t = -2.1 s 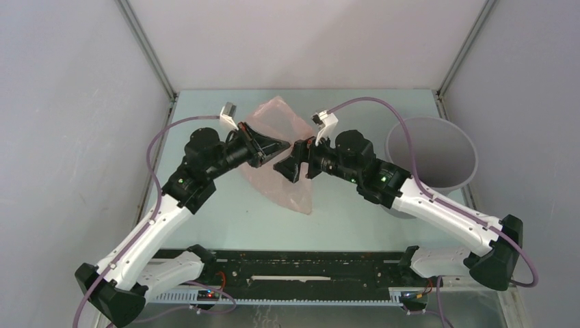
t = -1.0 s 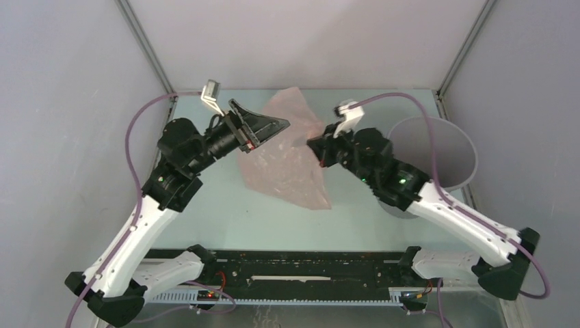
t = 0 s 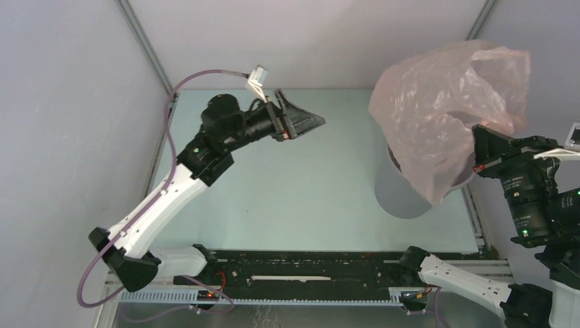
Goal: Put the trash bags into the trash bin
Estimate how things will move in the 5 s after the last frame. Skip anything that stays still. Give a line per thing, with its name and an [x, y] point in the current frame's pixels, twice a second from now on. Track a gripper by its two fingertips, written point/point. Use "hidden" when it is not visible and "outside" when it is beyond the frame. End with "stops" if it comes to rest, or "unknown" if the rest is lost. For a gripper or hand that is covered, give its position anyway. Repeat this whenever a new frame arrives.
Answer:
pink translucent trash bag: [446, 113] [480, 129] [487, 138] [481, 144] [425, 141] [344, 125] [343, 104] [339, 113] [314, 117] [300, 118] [316, 124]
grey trash bin: [426, 166] [426, 166] [426, 166] [407, 165] [365, 159] [330, 156] [324, 155] [317, 152] stops
robot's left gripper: [311, 122]/[324, 120] [374, 155]/[382, 153] [386, 157]/[394, 154] [385, 158]/[385, 158] [325, 151]/[325, 151] [290, 161]/[290, 161] [289, 161]/[290, 160] [277, 167]/[287, 161] [232, 164]/[245, 156] [200, 131]/[218, 120] [253, 113]/[273, 106]
robot's right gripper: [476, 124]/[476, 124] [539, 128]/[539, 128] [565, 134]/[565, 134] [568, 130]/[568, 130] [491, 100]/[491, 100] [337, 86]/[337, 86] [345, 61]/[345, 61] [332, 58]/[332, 58] [306, 24]/[306, 24] [345, 52]/[345, 52] [364, 64]/[364, 64]

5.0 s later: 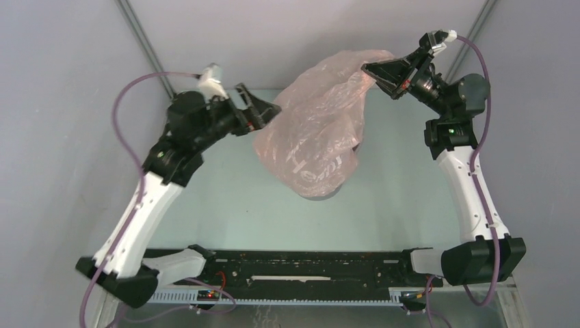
pink translucent trash bag: [317, 124] [337, 107] [302, 80] [322, 96] [323, 121] [322, 126] [322, 131] [324, 128] [320, 132] stops
robot's left gripper: [258, 114]/[278, 107] [305, 121]/[319, 121] [273, 92]/[276, 91] [306, 102]/[307, 102] [327, 138]/[331, 136] [293, 131]/[314, 131] [267, 144]/[289, 148] [296, 142]/[309, 142] [310, 140]/[320, 138] [297, 127]/[316, 127] [323, 158]/[327, 160]
robot's right gripper: [364, 65]/[364, 65] [351, 30]/[351, 30] [314, 20]/[314, 20] [352, 74]/[352, 74] [345, 90]/[345, 90] [340, 100]/[340, 100] [340, 104]/[340, 104] [333, 107]/[333, 107] [321, 116]/[321, 116] [334, 112]/[334, 112] [328, 115]/[328, 115]

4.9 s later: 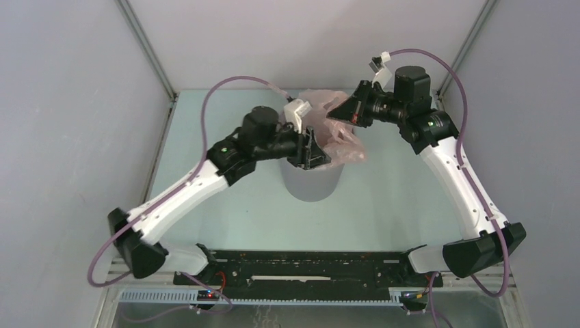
pink translucent trash bag: [321, 130] [318, 138] [317, 147] [316, 149] [315, 149] [315, 149] [315, 149] [312, 148] [310, 148] stops
robot's left gripper: [321, 154]/[330, 159] [306, 155]/[307, 155] [300, 154]/[317, 156] [298, 122]/[311, 123] [309, 123]/[323, 119] [313, 130]/[327, 125] [304, 121]/[319, 117] [303, 122]/[303, 122] [258, 138]/[258, 138] [253, 159]/[253, 159] [245, 169]/[245, 169]
robot's right gripper: [328, 115]/[328, 115] [321, 117]/[321, 117] [319, 131]/[319, 131] [318, 142]/[320, 142] [323, 132]/[331, 138] [329, 129]/[329, 129] [328, 130]/[328, 130] [341, 128]/[341, 128] [356, 149]/[356, 149] [365, 161]/[365, 161] [374, 168]/[374, 168]

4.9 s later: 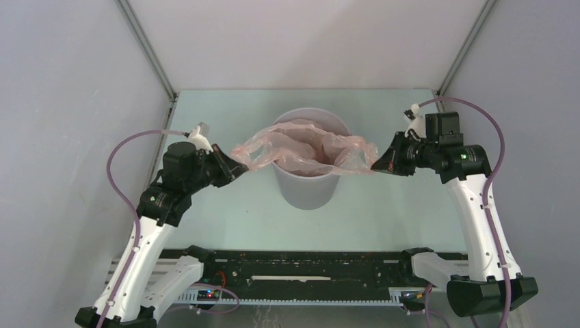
robot's left gripper: [246, 166]/[246, 166] [236, 171]/[236, 171] [235, 161]/[235, 161] [232, 179]/[232, 179] [245, 161]/[245, 161] [227, 157]/[246, 151] [217, 143]/[240, 144] [235, 142]/[255, 152] [243, 134]/[250, 136] [260, 125]/[260, 125] [265, 122]/[265, 122]
robot's right gripper: [373, 167]/[373, 167] [380, 172]/[380, 172] [380, 173]/[380, 173] [384, 184]/[384, 184] [375, 164]/[375, 164] [375, 156]/[390, 159] [358, 149]/[377, 139] [347, 143]/[360, 135] [346, 131]/[346, 131] [353, 120]/[353, 120] [350, 117]/[350, 117]

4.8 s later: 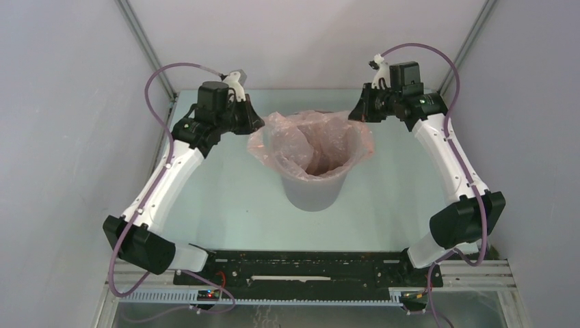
robot's left gripper: [263, 123]/[263, 123] [269, 128]/[269, 128] [268, 113]/[269, 113] [264, 114]/[273, 112] [269, 115]/[270, 115] [267, 122]/[267, 122] [267, 140]/[267, 140] [243, 145]/[260, 132] [247, 169]/[257, 152] [263, 171]/[264, 168] [271, 185]/[271, 185]
robot's right gripper: [350, 117]/[350, 117] [349, 120]/[349, 120] [346, 121]/[353, 123] [343, 113]/[352, 114] [342, 111]/[344, 111] [339, 118]/[341, 121] [342, 130]/[345, 133] [355, 127]/[371, 134] [369, 149]/[383, 159] [360, 158]/[365, 162] [358, 170]/[358, 170]

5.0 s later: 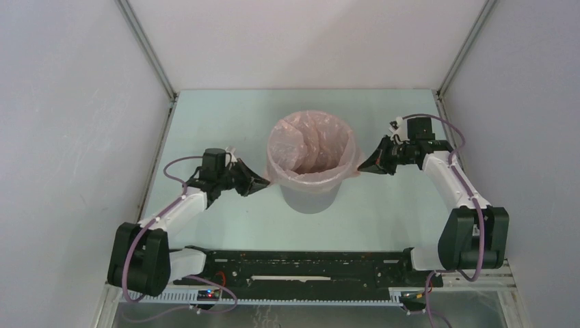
robot's left gripper: [270, 183]/[270, 183] [278, 190]/[278, 190] [274, 191]/[274, 191] [273, 195]/[273, 195] [275, 197]/[275, 197] [275, 194]/[275, 194] [274, 195]/[274, 195] [277, 196]/[277, 196] stops
robot's right gripper: [359, 169]/[359, 169] [353, 176]/[353, 176] [356, 180]/[362, 182] [356, 122]/[379, 122] [298, 144]/[312, 140] [293, 143]/[308, 140] [301, 137]/[317, 133] [306, 161]/[324, 155] [304, 179]/[322, 174] [305, 169]/[326, 163] [304, 187]/[324, 180]

